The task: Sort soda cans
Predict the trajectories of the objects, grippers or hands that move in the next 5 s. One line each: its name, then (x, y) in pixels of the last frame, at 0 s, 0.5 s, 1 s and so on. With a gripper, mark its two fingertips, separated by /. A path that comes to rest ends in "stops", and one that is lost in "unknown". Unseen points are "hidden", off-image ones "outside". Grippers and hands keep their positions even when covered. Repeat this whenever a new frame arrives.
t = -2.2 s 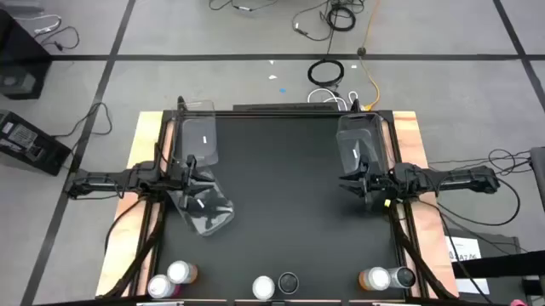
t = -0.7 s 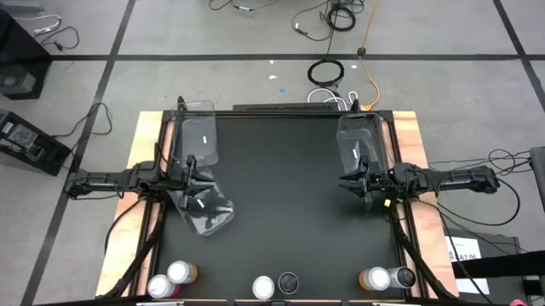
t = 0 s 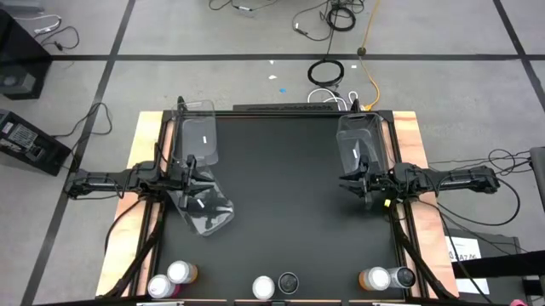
robot's left gripper: (214, 182)/(213, 187) (214, 182)/(213, 187) (214, 182)/(213, 187) (214, 182)/(213, 187) (214, 181)/(213, 186) (213, 181)/(212, 185) (213, 172)/(212, 174) (209, 158)/(211, 160) (212, 164)/(216, 165) (212, 180)/(215, 180) (212, 181)/(217, 181)

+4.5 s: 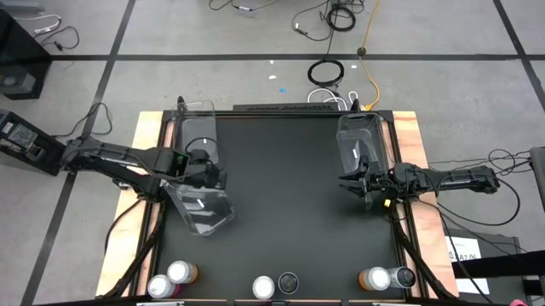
clear plastic container: (200, 201) (200, 201) (200, 201) (211, 197) (224, 193) (238, 189) (276, 181) (285, 176) stops
robot's left gripper: (212, 180)/(215, 180) (212, 181)/(217, 181) (211, 181)/(219, 180) (212, 183)/(219, 182) (229, 188)/(229, 188) (262, 186)/(262, 186) (302, 180)/(302, 180) (306, 175)/(308, 175) (304, 169)/(309, 170) (271, 135)/(276, 137) (221, 131)/(226, 134)

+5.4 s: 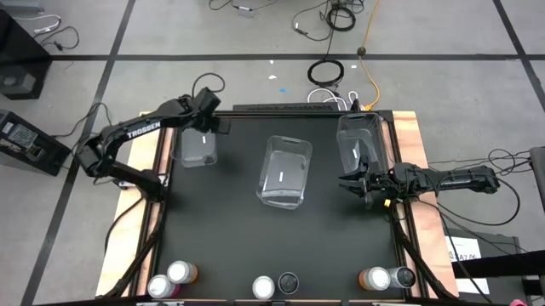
clear plastic container: (196, 133) (196, 133) (199, 137) (215, 167) (227, 188) (229, 180) (230, 173) stops
robot's left gripper: (213, 125)/(218, 126) (214, 127)/(219, 127) (220, 138)/(221, 138) (238, 171)/(239, 171) (251, 188)/(251, 188) (251, 179)/(251, 179) stops

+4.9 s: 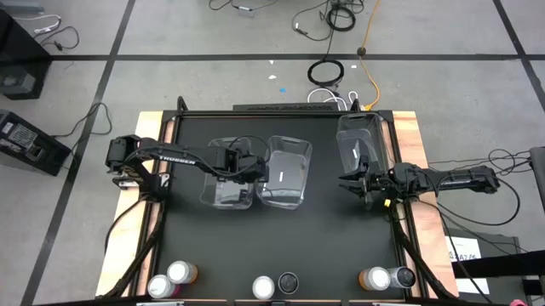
robot's left gripper: (251, 176)/(253, 176) (248, 177)/(250, 177) (250, 175)/(252, 175) (251, 175)/(252, 175) (251, 175)/(252, 175) (252, 177)/(254, 177) (251, 174)/(257, 174) (246, 160)/(252, 161) (232, 147)/(237, 152) (238, 145)/(242, 150) (242, 149)/(247, 154)
robot's right gripper: (339, 184)/(338, 178) (339, 184)/(338, 178) (339, 184)/(338, 178) (339, 184)/(338, 178) (339, 184)/(338, 178) (339, 184)/(338, 178) (339, 184)/(338, 178) (339, 184)/(338, 178) (339, 184)/(338, 178) (339, 184)/(338, 178) (342, 174)/(341, 168)

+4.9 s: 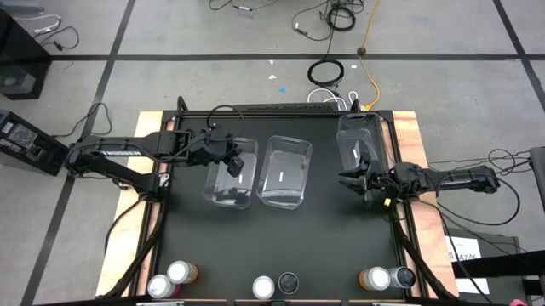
clear plastic container: (284, 172) (284, 172) (284, 172) (284, 172) (284, 172) (284, 172) (284, 172) (278, 172) (272, 173) stops
clear plastic container: (362, 148) (362, 148) (362, 148) (362, 148) (362, 148) (363, 149) (350, 165) (330, 176) (323, 173) stops
robot's left gripper: (239, 146)/(244, 150) (246, 159)/(248, 166) (224, 166)/(224, 173) (212, 173)/(211, 180) stops
robot's right gripper: (339, 180)/(339, 174) (345, 155)/(347, 149) (334, 144)/(340, 140) (339, 146)/(346, 144) (342, 148)/(349, 146) (344, 160)/(349, 158) (326, 177)/(326, 177) (303, 189)/(303, 189) (300, 185)/(300, 185) (299, 182)/(301, 182) (298, 176)/(301, 176)

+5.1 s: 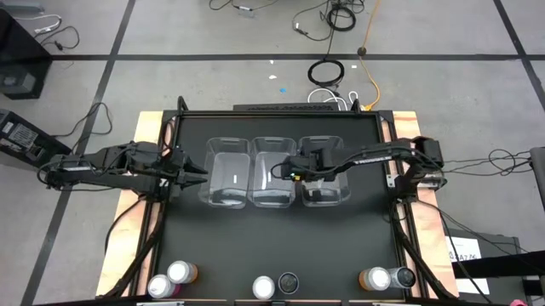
robot's left gripper: (208, 174)/(208, 181) (209, 174)/(208, 181) (208, 176)/(207, 183) (227, 184)/(225, 190) (240, 190)/(239, 196) (240, 198)/(239, 206) (223, 195)/(224, 201) (184, 183)/(189, 187) (186, 177)/(190, 181) (185, 176)/(196, 187) (190, 180)/(204, 197)
robot's right gripper: (298, 173)/(301, 174) (305, 165)/(308, 164) (308, 182)/(311, 179) (334, 201)/(336, 198) (341, 213)/(342, 210) (328, 223)/(328, 219) (307, 211)/(308, 208) (306, 209)/(307, 205) (306, 205)/(306, 202) stops

